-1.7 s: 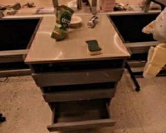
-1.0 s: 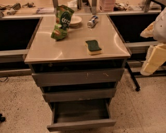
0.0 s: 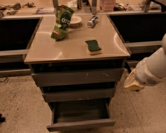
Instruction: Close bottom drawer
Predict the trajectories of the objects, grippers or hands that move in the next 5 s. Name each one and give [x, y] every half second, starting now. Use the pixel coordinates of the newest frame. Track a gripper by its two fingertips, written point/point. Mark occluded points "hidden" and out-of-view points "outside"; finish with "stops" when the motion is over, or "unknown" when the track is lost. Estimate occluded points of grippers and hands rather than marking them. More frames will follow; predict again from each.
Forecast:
robot gripper with yellow fingers: [125, 85]/[125, 87] [120, 97]/[120, 99] [118, 101]/[119, 103] [114, 104]/[114, 106] [110, 109]/[111, 111] [107, 112]/[108, 114] [107, 114]/[108, 116] [105, 118]/[106, 120] [101, 122]/[102, 124] [101, 126]/[102, 128] [99, 125]/[101, 127]

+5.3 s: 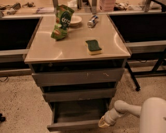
grey wooden drawer: [81, 115] [81, 115] [81, 113] [81, 112] [81, 111] [81, 111] [81, 111] [81, 110] [80, 109] [80, 107] [80, 106]
robot gripper with yellow fingers: [99, 125]/[100, 127] [98, 126]/[99, 128] [98, 127]/[99, 128] [99, 125]/[99, 127] [98, 123]/[99, 125] [98, 122]/[98, 124] [97, 121]/[98, 123] [97, 119]/[97, 121] [97, 117]/[97, 119] [96, 112]/[96, 114] [95, 109]/[95, 111]

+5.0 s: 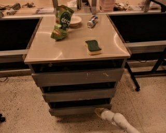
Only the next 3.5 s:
robot gripper with yellow fingers: [95, 109]/[95, 111] [94, 107]/[94, 109] [94, 107]/[93, 109] [96, 112]/[95, 114] [97, 117]/[97, 119] stops

